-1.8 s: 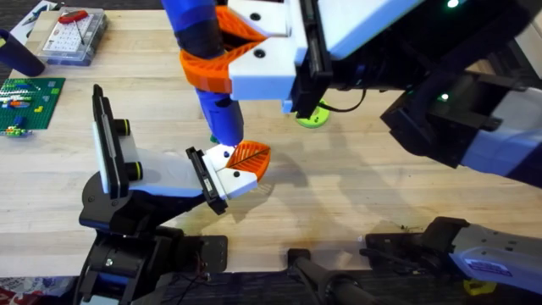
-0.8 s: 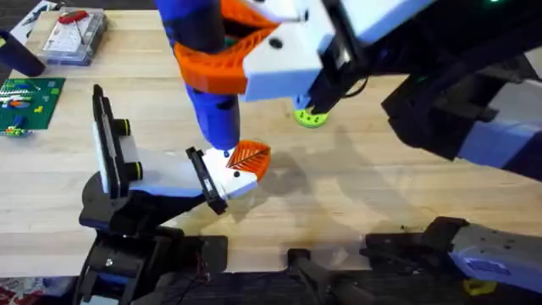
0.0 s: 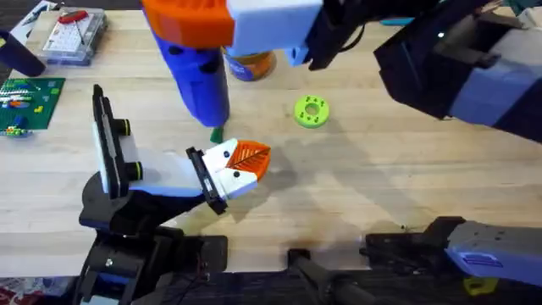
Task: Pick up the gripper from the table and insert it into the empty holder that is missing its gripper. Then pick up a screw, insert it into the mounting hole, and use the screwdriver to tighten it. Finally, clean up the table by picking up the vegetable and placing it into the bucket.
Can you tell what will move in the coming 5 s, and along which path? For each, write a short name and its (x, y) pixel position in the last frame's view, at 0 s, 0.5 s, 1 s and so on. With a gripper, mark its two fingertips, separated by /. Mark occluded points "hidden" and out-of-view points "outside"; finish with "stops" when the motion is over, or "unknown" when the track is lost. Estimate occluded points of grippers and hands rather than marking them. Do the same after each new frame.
blue electric screwdriver: (186, 17) (180, 38) (188, 65) (195, 86) stops
right gripper: (144, 0)/(155, 0) (148, 42)/(152, 0) (165, 70)/(168, 27) (178, 92)/(181, 49) (178, 90)/(181, 49) stops

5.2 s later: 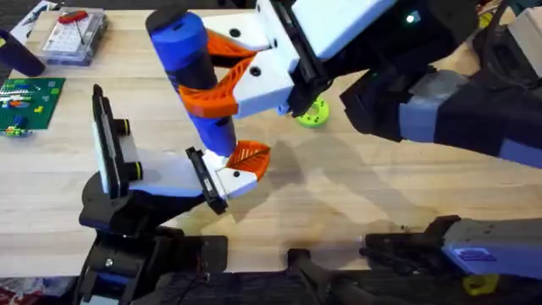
blue electric screwdriver: (197, 86) (197, 86) (198, 86) (198, 86) (198, 86) (199, 86) (201, 65) (206, 13) (250, 24) (356, 34) (390, 56)
right gripper: (179, 86)/(182, 48) (179, 87)/(182, 48) (180, 88)/(183, 49) (180, 87)/(183, 49) (179, 86)/(183, 49) (179, 86)/(183, 49) (179, 86)/(183, 49) outside (226, 2)/(233, 0) (325, 20)/(335, 10) (360, 58)/(373, 42)

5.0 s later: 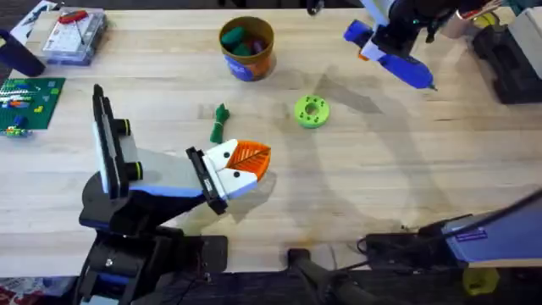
blue electric screwdriver: (390, 56) (391, 88) (391, 90) (390, 91) (390, 90) (390, 90) (390, 90) (390, 90) (390, 90) (390, 90) hidden
left gripper: (270, 147)/(271, 150) (270, 147)/(271, 150) (260, 134)/(279, 163) (237, 111)/(272, 141) (185, 86)/(235, 97) (181, 102)/(230, 108) (184, 111)/(229, 120) (184, 111)/(229, 120) (184, 111)/(229, 120) (177, 110)/(225, 118) (170, 106)/(217, 112)
right gripper: (360, 58)/(373, 42) (366, 93)/(372, 77) (363, 94)/(374, 73) (373, 54)/(396, 27) (384, 41)/(432, 17) (375, 82)/(419, 62) (354, 108)/(396, 88) (353, 108)/(396, 87) (352, 108)/(396, 87) (359, 104)/(403, 82) (368, 103)/(413, 84)

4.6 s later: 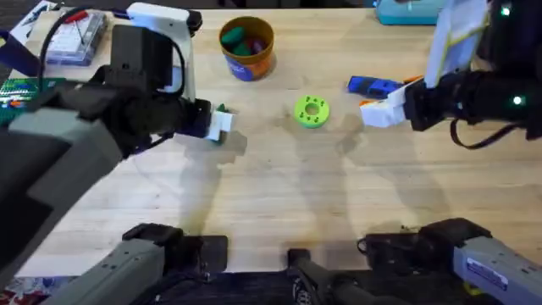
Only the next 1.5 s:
left gripper: (175, 110)/(224, 118) (168, 105)/(216, 110) (161, 100)/(208, 103) (156, 96)/(202, 97)
right gripper: (360, 103)/(405, 80) (370, 103)/(415, 85) (379, 103)/(425, 89) (387, 103)/(433, 92)

